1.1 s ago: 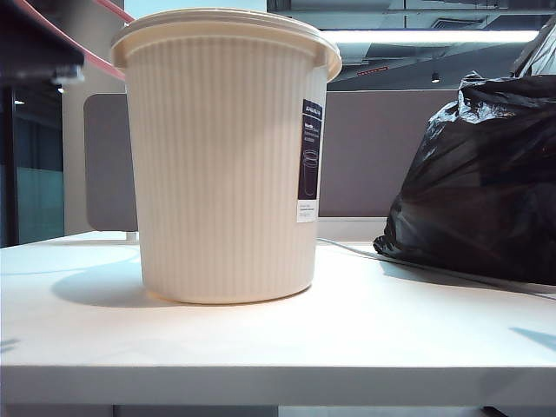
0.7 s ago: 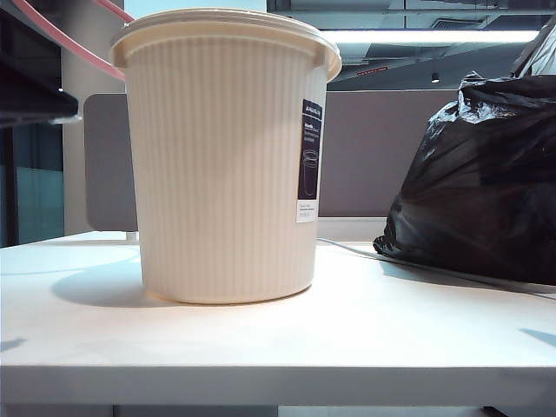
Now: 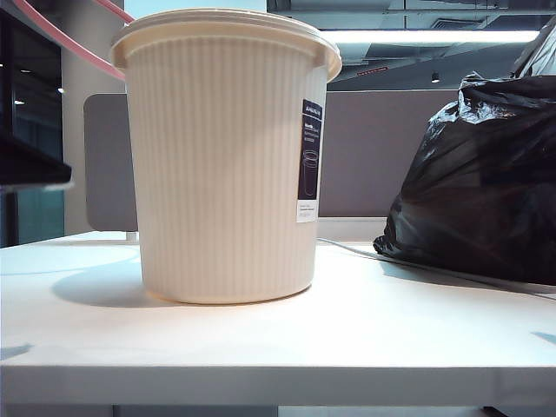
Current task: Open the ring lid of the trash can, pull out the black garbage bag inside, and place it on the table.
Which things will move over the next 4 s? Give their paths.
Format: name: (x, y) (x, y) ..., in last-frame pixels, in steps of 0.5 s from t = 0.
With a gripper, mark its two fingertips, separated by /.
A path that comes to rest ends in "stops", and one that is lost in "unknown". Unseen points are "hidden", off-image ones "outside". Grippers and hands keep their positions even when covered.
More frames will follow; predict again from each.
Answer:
robot's left gripper: (59, 167)/(61, 165) (45, 207)/(47, 206) (20, 233)/(23, 232) (20, 233)/(23, 232) (6, 231)/(9, 231) outside outside outside outside

